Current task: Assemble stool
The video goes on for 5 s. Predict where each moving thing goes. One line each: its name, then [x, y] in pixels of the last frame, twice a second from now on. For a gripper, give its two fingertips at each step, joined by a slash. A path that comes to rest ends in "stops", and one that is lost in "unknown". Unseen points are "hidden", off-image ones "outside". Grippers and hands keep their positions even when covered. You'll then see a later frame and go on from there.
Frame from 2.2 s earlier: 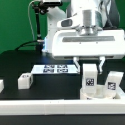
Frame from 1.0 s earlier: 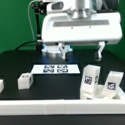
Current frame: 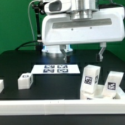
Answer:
white stool leg: [91, 80] [91, 80] [91, 80] [91, 80] [91, 80] [90, 80] [90, 80] [92, 81] [93, 81] [95, 82] [100, 83]
white stool leg: [112, 85] [112, 85] [112, 85] [112, 85] [112, 85] [112, 85] [112, 85] [113, 85] [114, 85] [114, 83] [112, 80]
gripper: [70, 62]/[96, 61] [70, 62]/[95, 61] [71, 62]/[95, 62] [74, 66]/[93, 69] [77, 69]/[99, 72] [82, 72]/[96, 74] [84, 72]/[95, 74] [86, 72]/[93, 75] [89, 72]/[92, 75] [93, 72]/[92, 76] [100, 74]/[95, 76]

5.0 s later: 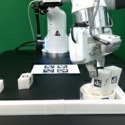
white stool leg: [100, 83] [105, 83] [108, 83] [108, 83] [108, 83] [108, 83] [108, 83] [108, 83] [108, 83] [108, 83] [107, 84]
white stool leg: [112, 80] [105, 78] [102, 78] stops
gripper: [100, 74]/[95, 76] [106, 73]/[100, 76] [108, 72]/[99, 77] [109, 64]/[100, 69] [103, 65]/[105, 69] [98, 65]/[111, 67] [95, 66]/[118, 66] [93, 69]/[118, 67] [95, 74]/[119, 71] [97, 76]/[115, 72] [99, 79]/[110, 76]

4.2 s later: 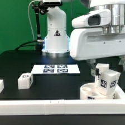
white stool leg: [108, 83] [107, 84] [107, 84] [103, 84] [98, 85] [99, 85] [101, 84] [103, 84] [104, 85] [105, 85] [105, 85]
white stool leg: [102, 78] [101, 78] [101, 78] [101, 78] [102, 79] [104, 79] [106, 79] [104, 79] [101, 78] [99, 79] [99, 79]
round white stool seat: [97, 93] [97, 93] [96, 93] [95, 94] [94, 94] [96, 94] [98, 95] stops
gripper: [98, 75]/[118, 71] [97, 78]/[114, 74] [100, 78]/[109, 76] [93, 79]/[106, 78] [92, 79]/[105, 79] [92, 79]/[104, 80] [100, 78]/[108, 80] [107, 78]/[108, 81] [110, 78]/[106, 82] [111, 78]/[107, 82] [114, 70]/[108, 75]

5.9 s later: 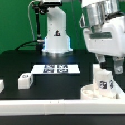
gripper: [106, 69]/[116, 73] [98, 70]/[118, 71] [93, 71]/[118, 69] [92, 72]/[117, 69] [96, 74]/[117, 70] [100, 78]/[115, 73] [99, 81]/[114, 75] [101, 82]/[111, 78] [102, 81]/[110, 79] [99, 81]/[111, 80] [100, 80]/[113, 81]

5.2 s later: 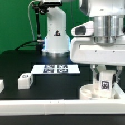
white stool leg: [107, 85] [108, 85] [110, 85] [112, 85] [112, 85] stops
white stool leg: [99, 79] [100, 79] [100, 79] [99, 79] [97, 79] stops
gripper: [101, 80]/[113, 81] [102, 79]/[113, 82] [106, 79]/[113, 82] [110, 79]/[111, 82] [114, 79]/[111, 83] [114, 79]/[111, 83] [104, 69]/[104, 74] [98, 67]/[100, 72] [86, 68]/[93, 73] [81, 69]/[93, 73] [68, 70]/[90, 73]

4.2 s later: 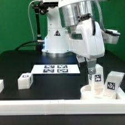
gripper: [83, 69]/[91, 73] [77, 70]/[93, 73] [67, 71]/[90, 72] [59, 72]/[83, 72] [28, 73]/[51, 73] [25, 75]/[48, 75] [6, 78]/[27, 78] [10, 79]/[31, 78] [13, 79]/[32, 79] [15, 76]/[34, 75] [15, 81]/[33, 80]

